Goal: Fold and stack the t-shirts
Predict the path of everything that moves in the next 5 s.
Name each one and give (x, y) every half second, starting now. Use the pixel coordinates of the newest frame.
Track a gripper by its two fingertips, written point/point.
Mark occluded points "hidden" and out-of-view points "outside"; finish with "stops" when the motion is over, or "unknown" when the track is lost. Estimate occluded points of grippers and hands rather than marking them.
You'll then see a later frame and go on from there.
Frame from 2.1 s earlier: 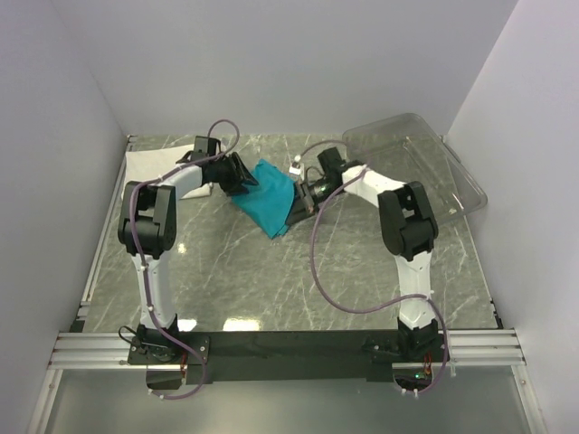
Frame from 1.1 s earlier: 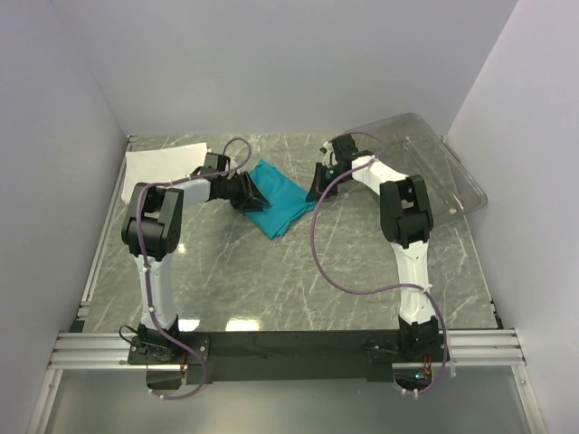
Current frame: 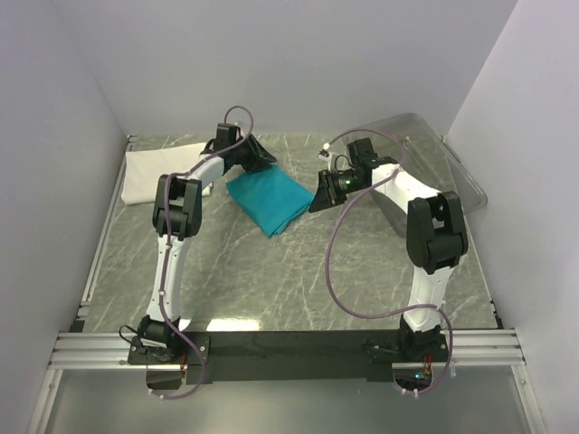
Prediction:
teal t-shirt: (270, 197) (270, 194) (271, 192) (273, 196) (275, 203) (278, 210) stops
robot's left gripper: (270, 167)/(276, 160) (260, 155)/(272, 147) (234, 173)/(249, 168) (236, 184)/(250, 181) (245, 235)/(261, 228) (242, 234)/(257, 224) (248, 239)/(260, 231) (252, 239)/(260, 232) (254, 246)/(260, 242) (246, 254)/(249, 251) (239, 246)/(249, 237)
robot's right gripper: (309, 210)/(311, 210) (311, 206)/(313, 205) (313, 211)/(318, 208) (315, 215)/(320, 212) (315, 215)/(320, 212) (301, 223)/(304, 222) (294, 219)/(296, 219) (297, 220)/(299, 220) stops

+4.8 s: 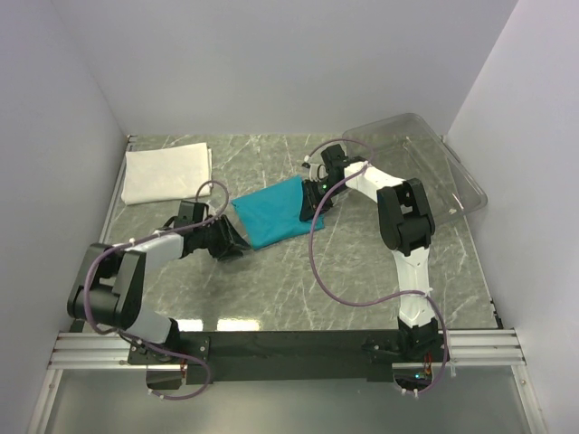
teal t-shirt: (277, 212) (277, 212) (279, 212) (281, 211) (273, 210) (245, 195) (221, 174) (209, 165) (207, 166) (200, 162) (195, 154)
robot's left gripper: (242, 253)/(249, 247) (238, 237)/(249, 226) (249, 223)/(259, 212) (264, 221)/(266, 218) (251, 218)/(251, 218) (227, 192)/(227, 192) (210, 171)/(210, 171) (199, 157)/(200, 157) (196, 158)/(196, 158) (190, 155)/(190, 155) (183, 148)/(183, 148)
robot's right gripper: (300, 220)/(303, 220) (298, 220)/(303, 220) (298, 220)/(303, 220) (298, 221)/(302, 221) (296, 221)/(302, 219) (297, 206)/(303, 203) (301, 213)/(307, 210) (303, 219)/(308, 216) stops

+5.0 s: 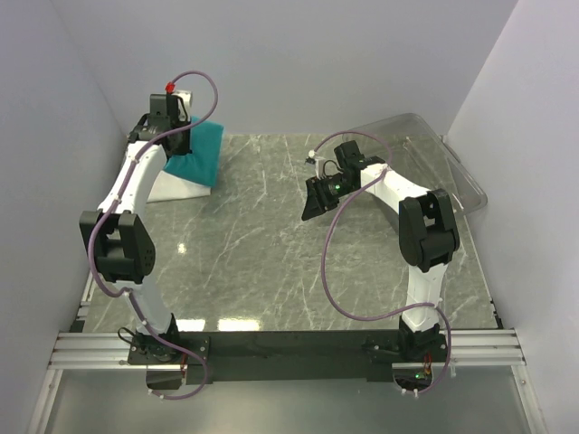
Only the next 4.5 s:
teal t-shirt: (195, 154) (187, 157) (183, 163) (178, 167) (174, 170) (171, 170) stops
robot's left gripper: (183, 148)/(183, 148) (177, 153)/(177, 153) (170, 155)/(170, 155) (168, 161)/(168, 161) (147, 166)/(168, 164) (121, 160)/(147, 155) (146, 183)/(171, 170) (143, 200)/(172, 186) (147, 216)/(176, 203) (146, 218)/(176, 204)
robot's right gripper: (302, 219)/(308, 216) (302, 218)/(308, 216) (303, 220)/(308, 217) (302, 220)/(308, 218) (303, 222)/(308, 219) (303, 222)/(309, 219) (315, 213)/(322, 207) (349, 179)/(372, 166) (381, 180)/(411, 177) (383, 184)/(412, 182)

